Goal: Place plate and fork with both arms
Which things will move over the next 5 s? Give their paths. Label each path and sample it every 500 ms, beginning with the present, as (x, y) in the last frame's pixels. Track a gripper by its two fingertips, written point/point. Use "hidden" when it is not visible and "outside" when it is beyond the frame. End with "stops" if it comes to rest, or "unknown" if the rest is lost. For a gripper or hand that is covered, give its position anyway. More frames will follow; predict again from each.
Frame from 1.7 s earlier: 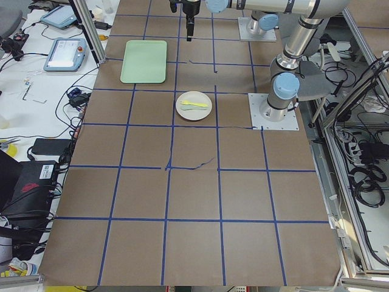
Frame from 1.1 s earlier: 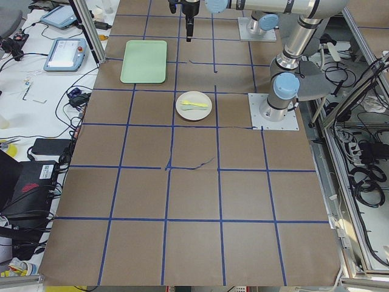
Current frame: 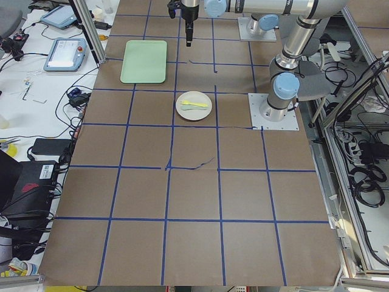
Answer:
white round plate: (194, 106) (194, 106) (194, 106) (194, 106) (188, 99) (174, 83) (160, 67) (150, 60) (146, 57) stops
yellow plastic fork: (194, 104) (194, 104) (194, 104) (194, 104) (189, 98) (174, 82) (160, 66) hidden hidden (146, 57) (146, 57)
pale green spoon: (194, 108) (194, 108) (194, 108) (194, 108) (188, 102) (174, 86) (160, 70) hidden hidden (147, 60) (147, 60)
robot's left gripper: (188, 47)/(188, 36) (189, 86)/(189, 74) (193, 118)/(193, 106) (195, 124)/(195, 117) (194, 120)/(194, 119) (182, 104)/(182, 104) (161, 80)/(161, 80) (147, 70)/(147, 69) (146, 71)/(146, 70) (147, 73)/(147, 64) (163, 66)/(163, 55)

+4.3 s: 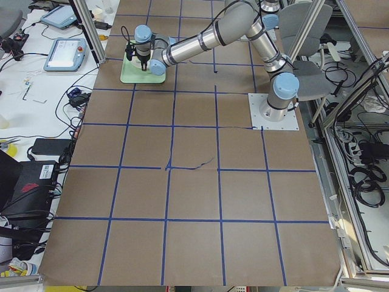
robot's left gripper: (145, 72)/(145, 66) (154, 71)/(154, 59) (174, 56)/(173, 45) (182, 42)/(181, 31) stops
robot's right gripper: (182, 2)/outside (182, 2)/outside (182, 2)/outside (182, 3)/outside (172, 15)/(173, 7) (149, 38)/(151, 30) (149, 53)/(151, 46) (151, 56)/(154, 50) (152, 60)/(155, 54) stops

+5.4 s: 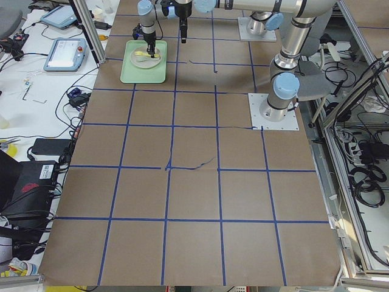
yellow plastic fork: (146, 54) (146, 49) (145, 43) (146, 41) (148, 43) stops
robot's right gripper: (154, 59)/(154, 57) (152, 53)/(152, 51) (149, 43)/(150, 41) (154, 46)/(155, 45) (156, 48)/(157, 45) (162, 36)/(163, 28) (177, 12)/(178, 4) (185, 5)/outside stops

